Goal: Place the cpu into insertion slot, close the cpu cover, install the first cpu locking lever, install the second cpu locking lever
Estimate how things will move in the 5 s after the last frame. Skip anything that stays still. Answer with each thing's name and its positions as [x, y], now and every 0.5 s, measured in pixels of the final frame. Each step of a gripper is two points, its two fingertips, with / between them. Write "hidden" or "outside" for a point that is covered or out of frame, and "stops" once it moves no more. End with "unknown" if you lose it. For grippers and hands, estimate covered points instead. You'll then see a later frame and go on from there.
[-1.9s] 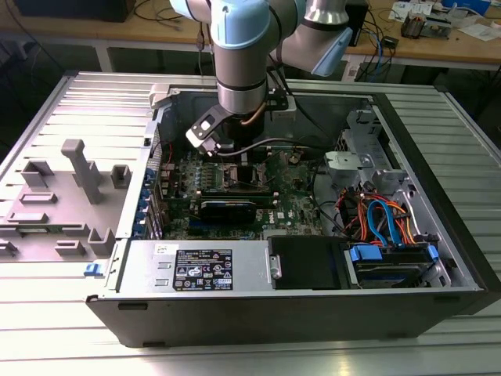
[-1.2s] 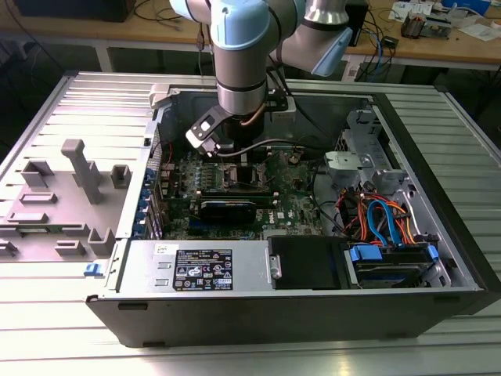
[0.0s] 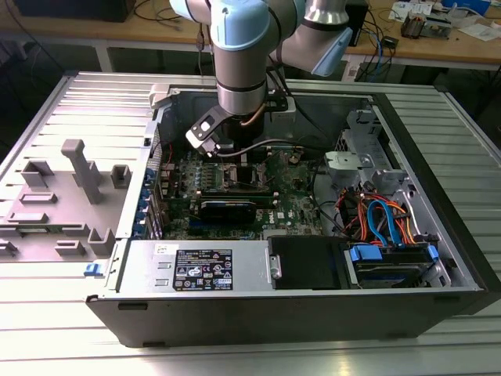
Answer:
gripper: [245, 186]/[244, 170] [245, 186]/[244, 170] [245, 186]/[244, 170] [245, 187]/[244, 168] [245, 187]/[244, 168] [245, 185]/[244, 167] [245, 182]/[244, 163] [245, 180]/[244, 161] [245, 179]/[244, 162] [244, 176]/[244, 167] [244, 170]/[244, 169]

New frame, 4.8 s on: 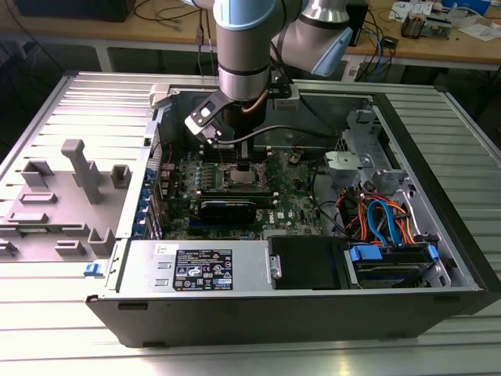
gripper: [244, 170]/[244, 169] [244, 170]/[244, 169] [244, 170]/[244, 169] [244, 170]/[244, 169] [244, 169]/[244, 168] [247, 169]/[247, 168] [250, 169]/[250, 168] [250, 167]/[250, 167] [250, 165]/[250, 164] [251, 160]/[251, 160] [251, 157]/[251, 157]

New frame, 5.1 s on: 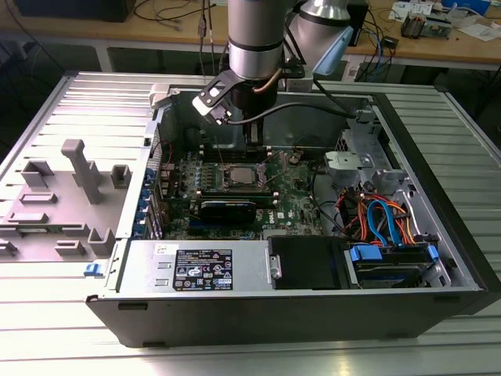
gripper: [251, 157]/[251, 157] [251, 157]/[251, 157] [253, 157]/[253, 157] [257, 158]/[257, 157] [257, 156]/[257, 155] [270, 156]/[270, 156] [271, 156]/[271, 156] [272, 156]/[272, 156] [273, 156]/[273, 156] [274, 156]/[274, 156] [278, 156]/[278, 156]

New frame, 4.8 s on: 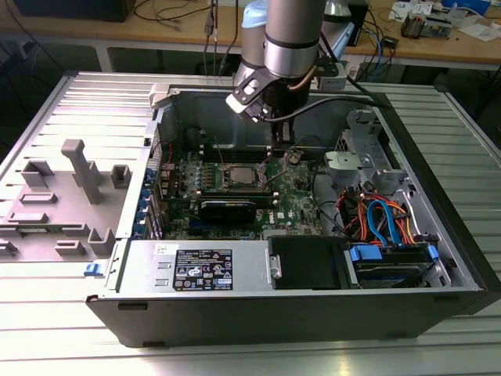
gripper: [277, 156]/[277, 156] [280, 156]/[280, 156] [283, 156]/[283, 156] [284, 156]/[284, 156] [286, 156]/[286, 156] [287, 156]/[287, 156] [289, 156]/[289, 156] [292, 156]/[292, 156] stops

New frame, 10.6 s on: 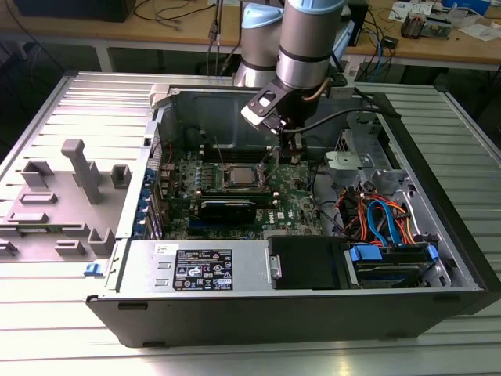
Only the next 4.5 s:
metal CPU socket cover: [268, 165] [266, 165] [264, 164] [263, 164] [262, 164] [261, 164] [261, 164] [253, 168] [243, 175] [243, 175]
gripper: [285, 163]/[285, 162] [281, 162]/[281, 162] [277, 162]/[277, 162] [275, 162]/[275, 162] [273, 162]/[273, 162] [272, 162]/[272, 162] [272, 162]/[272, 162] [270, 162]/[270, 162] [267, 162]/[267, 162] [265, 162]/[265, 162]

